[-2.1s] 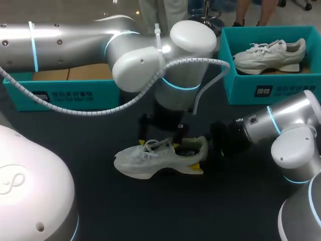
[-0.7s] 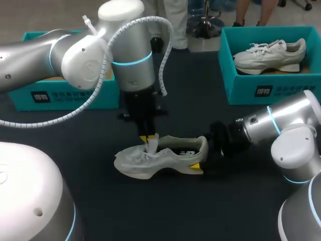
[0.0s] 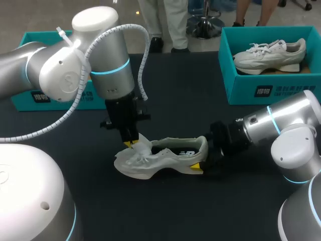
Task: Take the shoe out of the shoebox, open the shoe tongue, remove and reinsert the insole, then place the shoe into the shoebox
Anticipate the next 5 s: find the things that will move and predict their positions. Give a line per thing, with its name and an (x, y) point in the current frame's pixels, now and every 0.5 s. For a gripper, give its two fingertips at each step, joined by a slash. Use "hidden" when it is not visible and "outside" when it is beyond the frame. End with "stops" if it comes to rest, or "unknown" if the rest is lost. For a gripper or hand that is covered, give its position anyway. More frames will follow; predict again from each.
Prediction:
robot's left gripper: (132, 147)/(133, 147) (123, 153)/(135, 151) (120, 157)/(132, 155) (118, 155)/(140, 151) (125, 146)/(152, 146) (136, 133)/(162, 137) (147, 117)/(167, 129) (159, 111)/(167, 129) (164, 115)/(165, 131) (173, 128)/(173, 130) (174, 131)/(174, 131)

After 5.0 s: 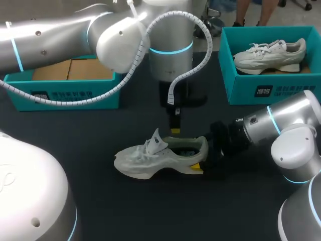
blue and black insole: (167, 156) (167, 156) (167, 156) (167, 156) (167, 156) (167, 156) (167, 155) (167, 155) (168, 153) (168, 152) (169, 150)
robot's left gripper: (174, 131)/(174, 131) (179, 147)/(179, 148) (182, 153)/(181, 153) (181, 158)/(180, 159) (181, 159)/(179, 164) (181, 158)/(179, 166) (180, 161)/(180, 162) (179, 157)/(179, 157) (174, 152)/(174, 153) (175, 149)/(175, 150) (178, 146)/(178, 146)

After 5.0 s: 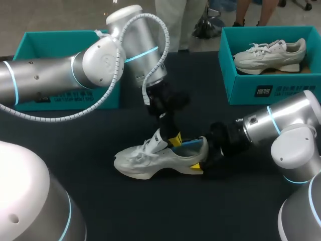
blue and black insole: (169, 150) (170, 150) (170, 150) (171, 151) (171, 150) (171, 149) (173, 147) (174, 145) (177, 140) (181, 134) (186, 127)
robot's left gripper: (178, 146)/(178, 146) (183, 147)/(182, 148) (185, 146)/(182, 153) (185, 148)/(182, 157) (184, 148)/(183, 158) (183, 148)/(183, 155) (184, 149)/(184, 150) (183, 142)/(183, 143) (184, 136)/(184, 136) (188, 126)/(188, 127) (194, 113)/(193, 114)

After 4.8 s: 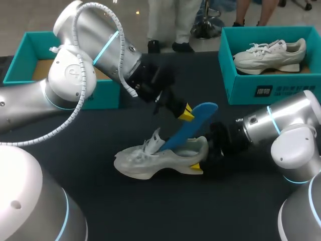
blue and black insole: (184, 130) (190, 123) (194, 117) (194, 115) (198, 106) (204, 102) (206, 99) (207, 95) (209, 93) (209, 95) (207, 96)
robot's left gripper: (191, 118)/(191, 119) (195, 108)/(195, 109) (197, 99)/(197, 100) (198, 98)/(198, 99) (199, 88)/(199, 88) (203, 78)/(203, 78) (202, 80)/(202, 80) (201, 65)/(201, 65) (202, 65)/(202, 65) (201, 65)/(201, 64) (196, 64)/(196, 64)

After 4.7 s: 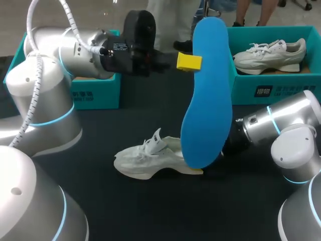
robot's right gripper: (191, 168)/(189, 150) (191, 168)/(189, 150) (191, 168)/(189, 150) (191, 168)/(189, 150) (191, 169)/(189, 148) (196, 168)/(194, 148) (195, 163)/(196, 143) (194, 160)/(196, 140) (192, 160)/(195, 138) (196, 154)/(195, 131) (194, 154)/(194, 132)

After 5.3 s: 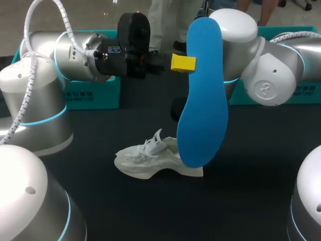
white sneaker: (160, 158) (160, 158) (160, 158) (160, 158) (160, 158) (160, 158) (160, 158) (160, 158) (158, 157) (161, 146) (165, 144)
robot's right gripper: (194, 155)/(193, 132) (199, 154)/(198, 131) (198, 152)/(198, 129) (198, 152)/(198, 129) (193, 145)/(192, 122) (178, 149)/(177, 127) (179, 155)/(179, 134) (180, 152)/(180, 143) (179, 148)/(179, 147) (183, 145)/(183, 145) (185, 146)/(186, 145)

